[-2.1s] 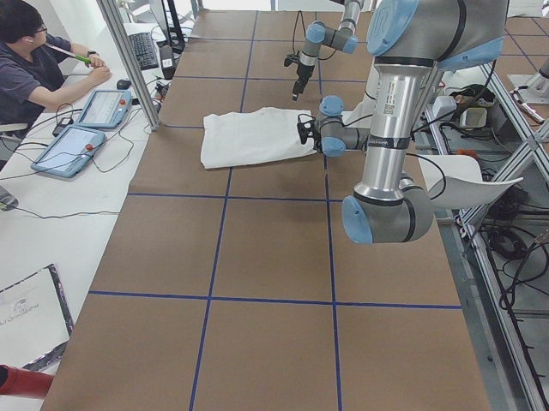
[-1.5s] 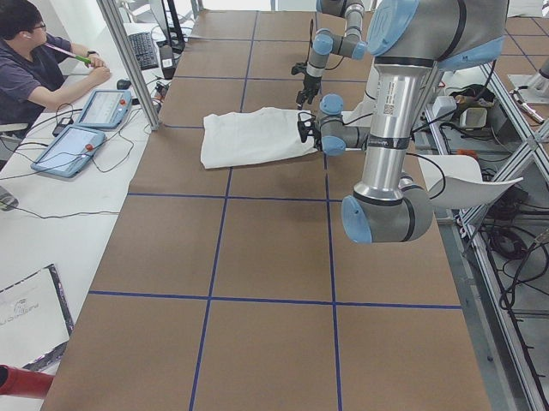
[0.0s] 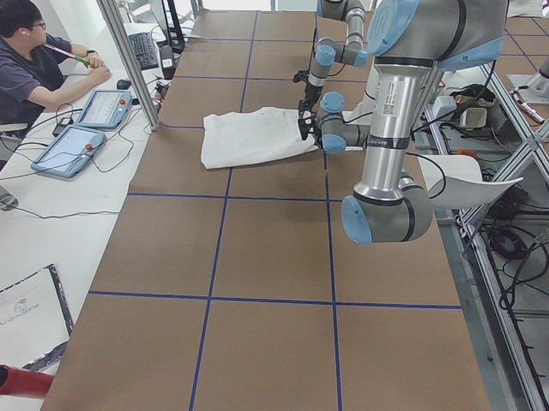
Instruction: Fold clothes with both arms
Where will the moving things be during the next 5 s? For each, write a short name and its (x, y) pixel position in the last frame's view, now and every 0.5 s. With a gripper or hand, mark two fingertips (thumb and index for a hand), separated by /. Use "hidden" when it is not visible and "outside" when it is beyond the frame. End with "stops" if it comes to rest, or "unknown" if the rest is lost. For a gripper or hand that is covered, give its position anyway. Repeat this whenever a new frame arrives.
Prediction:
white cloth garment: (257, 138) (260, 136) (263, 134) (268, 131) (279, 128) (274, 133) (269, 135) (265, 135) (261, 135) stops
robot's left gripper: (316, 144)/(316, 144) (316, 144)/(316, 143) (316, 141)/(316, 141) (325, 125)/(325, 125) (330, 114)/(330, 114) (297, 122)/(297, 121) (278, 130)/(278, 129) (262, 134)/(262, 134) (249, 141)/(249, 141) (243, 145)/(243, 145) (240, 145)/(240, 141)
robot's right gripper: (301, 116)/(309, 111) (302, 114)/(304, 113) (301, 109)/(302, 108) (312, 94)/(313, 94) (318, 82)/(319, 81) (293, 86)/(294, 86) (267, 99)/(268, 98) (254, 100)/(255, 99) (246, 105)/(247, 104) (243, 107)/(244, 106) (239, 107)/(243, 103)

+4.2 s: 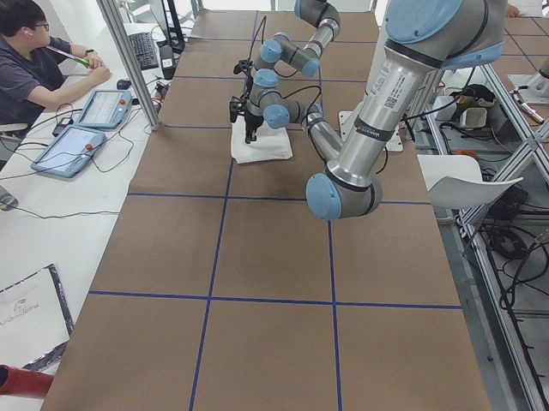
robot's left gripper: (247, 143)/(247, 143) (242, 145)/(241, 145) (241, 146)/(242, 136) (242, 150)/(246, 134) (240, 150)/(245, 134) (241, 148)/(245, 131) (242, 147)/(246, 131) (244, 151)/(248, 135) (245, 158)/(249, 143) (238, 163)/(241, 150) (209, 171)/(212, 158)
robot's right gripper: (244, 107)/(245, 106) (242, 106)/(243, 105) (238, 108)/(244, 101) (246, 114)/(255, 104) (257, 124)/(261, 111) (235, 127)/(240, 114) (213, 121)/(219, 109) (209, 113)/(215, 102) (219, 98)/(223, 86) stops

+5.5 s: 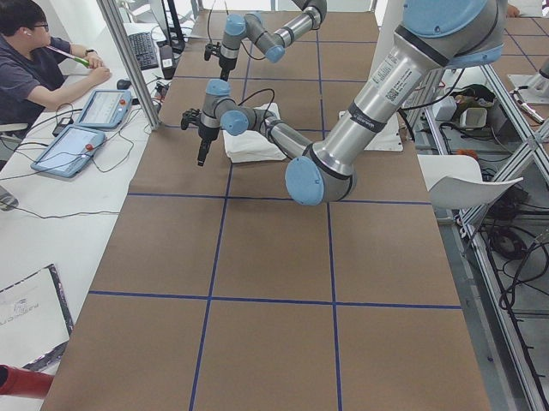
human hand on the left: (102, 67)/(108, 69) (102, 67)/(108, 69) (102, 67)/(108, 69) (102, 67)/(108, 69) (102, 67)/(108, 69) (102, 67)/(108, 69) (99, 66)/(105, 67) (72, 56)/(77, 52) (45, 46)/(49, 37) (19, 36)/(21, 23) (18, 38)/(22, 24)
robot's left gripper: (201, 165)/(206, 152) (209, 162)/(220, 147) (201, 190)/(219, 174) (221, 263)/(237, 240) (245, 285)/(257, 256) (251, 288)/(262, 259) (258, 292)/(268, 262) stops
robot's right gripper: (222, 92)/(225, 80) (229, 58)/(228, 48) (250, 20)/(245, 12) (280, 7)/outside (290, 3)/outside stops

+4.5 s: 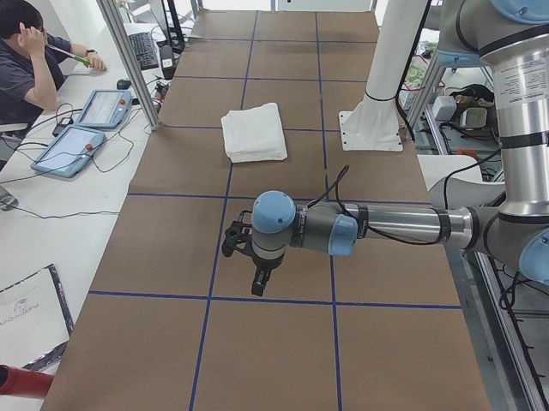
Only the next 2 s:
human hand on the left: (19, 36)/(21, 23) (18, 38)/(22, 24) (16, 40)/(22, 25) (19, 43)/(25, 33) (21, 45)/(27, 39)

